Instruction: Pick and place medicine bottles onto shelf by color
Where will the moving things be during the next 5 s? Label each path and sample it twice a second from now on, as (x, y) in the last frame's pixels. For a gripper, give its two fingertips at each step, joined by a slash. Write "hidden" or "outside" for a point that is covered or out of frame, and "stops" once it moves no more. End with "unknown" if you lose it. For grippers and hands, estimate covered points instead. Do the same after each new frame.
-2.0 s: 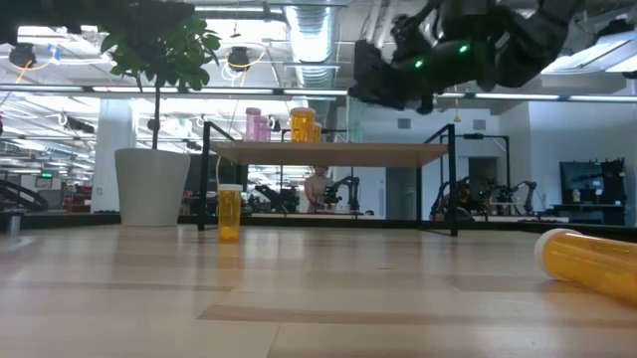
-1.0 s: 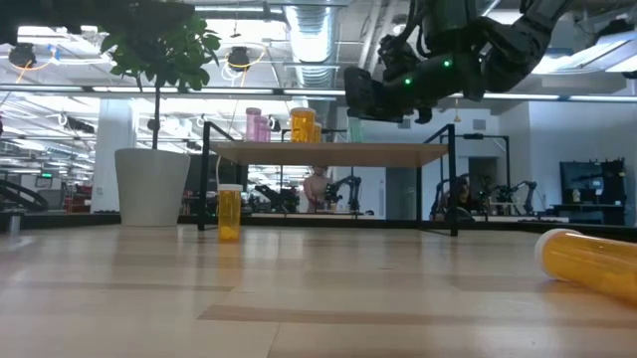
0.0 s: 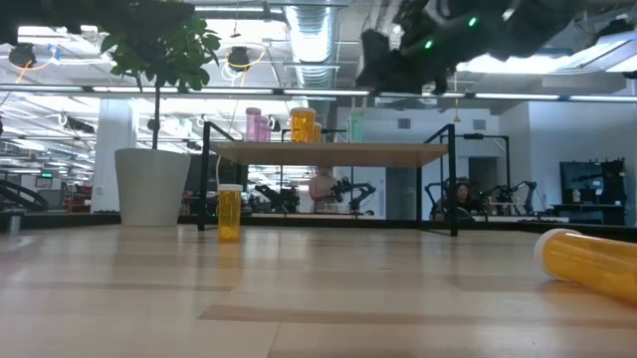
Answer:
robot's left gripper: (193, 8)/outside (193, 7)/outside (194, 7)/outside (202, 22)/(192, 4) (204, 27)/(195, 10) (204, 27)/(195, 9) (204, 26)/(195, 9) (204, 26)/(195, 9) (205, 29)/(197, 12) stops
robot's right gripper: (356, 83)/(375, 89) (382, 60)/(399, 76) (351, 86)/(367, 105) (276, 111)/(294, 127) (222, 162)/(245, 170) (225, 175)/(248, 182) (228, 181)/(251, 187) (225, 176)/(248, 184) (222, 171)/(246, 180) (218, 167)/(242, 176) (218, 167)/(242, 176)

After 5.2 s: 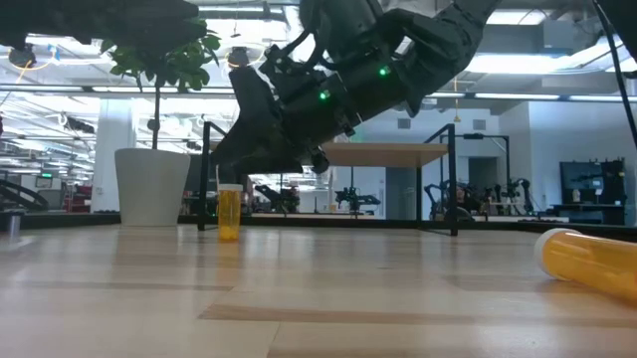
orange medicine bottle: (229, 212) (229, 212) (229, 212) (240, 218) (254, 226) (250, 228) (249, 228) (251, 228) (253, 228) (254, 217) (252, 161)
robot's left gripper: (206, 30)/(198, 15) (206, 30)/(198, 15) (206, 30)/(198, 15) (206, 30)/(198, 15) (205, 32)/(198, 17) (205, 32)/(197, 17) (205, 32)/(197, 16) (204, 33)/(196, 18) (203, 31)/(195, 16) (203, 29)/(195, 13) (196, 10)/outside
robot's right gripper: (215, 159)/(239, 170) (202, 143)/(228, 154) (218, 170)/(243, 177) (225, 177)/(249, 183) (209, 209)/(235, 214) (240, 177)/(258, 176) (253, 179)/(257, 171) (263, 223)/(254, 210) (260, 234)/(252, 221) (260, 233)/(260, 231) (249, 204)/(251, 206)

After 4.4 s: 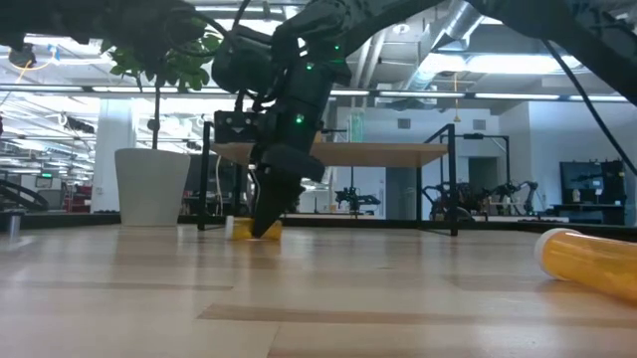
orange medicine bottle: (254, 228) (252, 172) (251, 117) (249, 64) (247, 23) (247, 5) (248, 3) (249, 1) (249, 8) (250, 15) (251, 23)
robot's left gripper: (203, 30)/(195, 14) (199, 15)/outside (198, 15)/outside (236, 40)/(219, 9) (247, 46)/(230, 14) (250, 29)/outside (265, 30)/outside (262, 21)/outside (259, 16)/(255, 5) (259, 37)/(255, 27) (260, 52)/(256, 42)
robot's right gripper: (258, 234)/(257, 230) (255, 217)/(257, 218) (247, 127)/(251, 134) (247, 63)/(251, 73) (243, 26)/(247, 38) outside outside outside outside/(248, 9) outside/(250, 24) outside/(247, 26)

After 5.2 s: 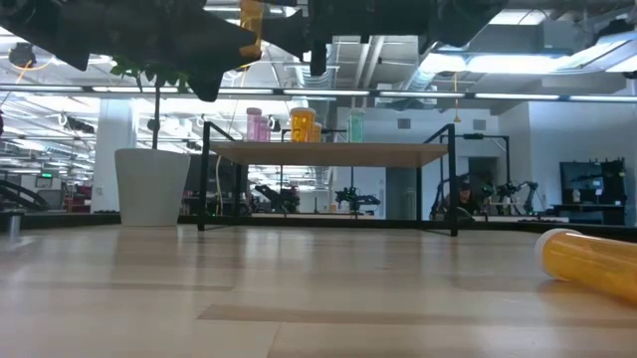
orange medicine bottle: (251, 27) (251, 29) (250, 30) (286, 22) (328, 26) (383, 77) (387, 102) (391, 126) (392, 136) stops
robot's left gripper: (260, 53)/(256, 43) (259, 54)/(256, 45) (260, 56)/(255, 44) (259, 69)/(252, 44) (250, 59)/(242, 32) (254, 43)/(249, 17) stops
robot's right gripper: outside/(247, 26) outside/(245, 19) outside/(244, 17) (249, 7)/(255, 25) (318, 2)/(322, 15) (374, 69)/(381, 75) (378, 107)/(385, 112) (378, 118)/(385, 123) (380, 127)/(388, 131) (378, 125)/(389, 131) (390, 102)/(400, 111)

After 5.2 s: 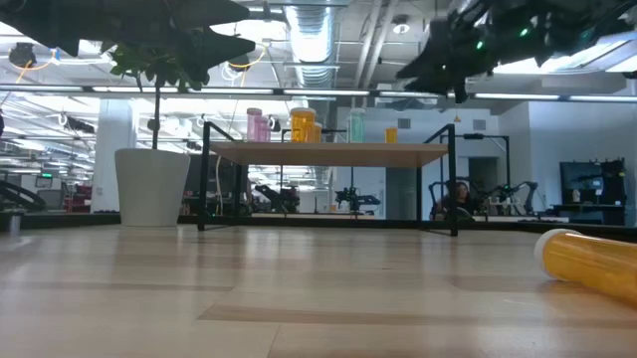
robot's left gripper: (254, 44)/(249, 18) (254, 41)/(248, 11) (255, 38)/(250, 10) stops
robot's right gripper: (395, 75)/(403, 88) (392, 33)/(392, 60) (369, 27)/(364, 62) (354, 52)/(351, 82) stops

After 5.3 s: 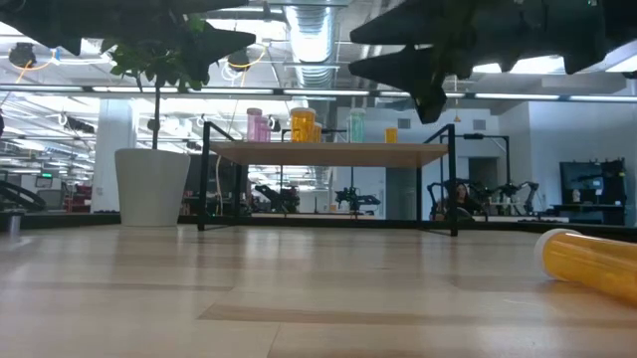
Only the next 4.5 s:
robot's left gripper: (255, 37)/(248, 3) (255, 28)/outside outside outside outside outside outside outside outside outside
robot's right gripper: (353, 42)/(352, 74) (367, 21)/(364, 59) (369, 44)/(367, 78) (380, 17)/(374, 53) (377, 17)/(373, 52) outside/(378, 36) outside/(378, 35) outside/(378, 35) outside/(376, 28) outside/(374, 19)

